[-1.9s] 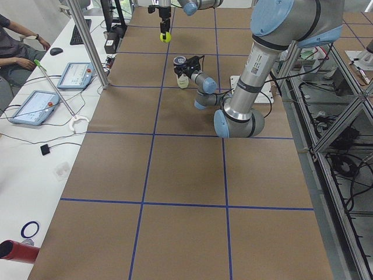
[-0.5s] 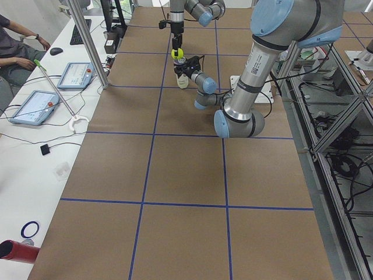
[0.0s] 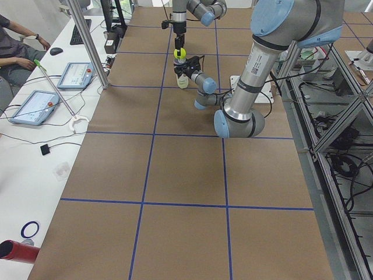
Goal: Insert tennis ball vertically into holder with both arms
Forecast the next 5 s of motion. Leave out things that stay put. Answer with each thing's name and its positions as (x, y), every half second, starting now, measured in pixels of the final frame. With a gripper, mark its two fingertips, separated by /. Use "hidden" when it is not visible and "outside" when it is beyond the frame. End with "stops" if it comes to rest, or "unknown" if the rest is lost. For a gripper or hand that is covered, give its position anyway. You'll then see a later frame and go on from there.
robot's left gripper: (175, 64)/(185, 59) (175, 64)/(185, 59) (175, 64)/(185, 59) (175, 64)/(185, 59) (175, 63)/(186, 57) (177, 65)/(189, 59) (176, 74)/(188, 67) (158, 93)/(168, 84) (133, 111)/(141, 102) (112, 129)/(119, 118) (109, 141)/(115, 127)
robot's right gripper: (179, 56)/(182, 53) (180, 57)/(182, 54) (179, 56)/(182, 52) (179, 56)/(182, 52) (176, 53)/(179, 49) (172, 47)/(176, 44) (166, 38)/(170, 34) (164, 29)/(166, 25) (160, 23)/(162, 19) (160, 20)/(162, 15) (161, 19)/(163, 13)

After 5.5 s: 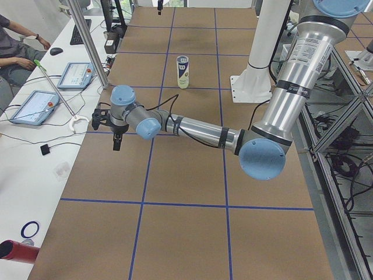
robot's left gripper: (116, 149)/(119, 133) (129, 181)/(134, 163) (142, 191)/(141, 170) (148, 194)/(148, 172) (154, 195)/(155, 175) (156, 193)/(157, 173) (155, 190)/(156, 170) (155, 190)/(157, 170) (156, 190)/(159, 171) (160, 193)/(163, 174) (163, 195)/(166, 176)
robot's right gripper: (160, 14)/(161, 9) (163, 11)/(163, 5) (169, 9)/(170, 4) (171, 9)/(172, 4) stops

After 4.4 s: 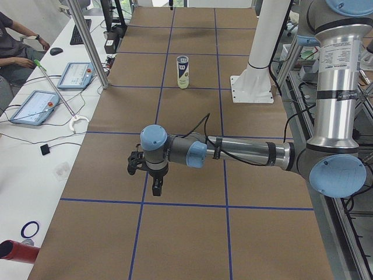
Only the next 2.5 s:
robot's left gripper: (159, 193)/(162, 174) (162, 195)/(166, 175) (164, 198)/(167, 178) (169, 200)/(172, 180) (168, 198)/(172, 178) (168, 198)/(171, 178)

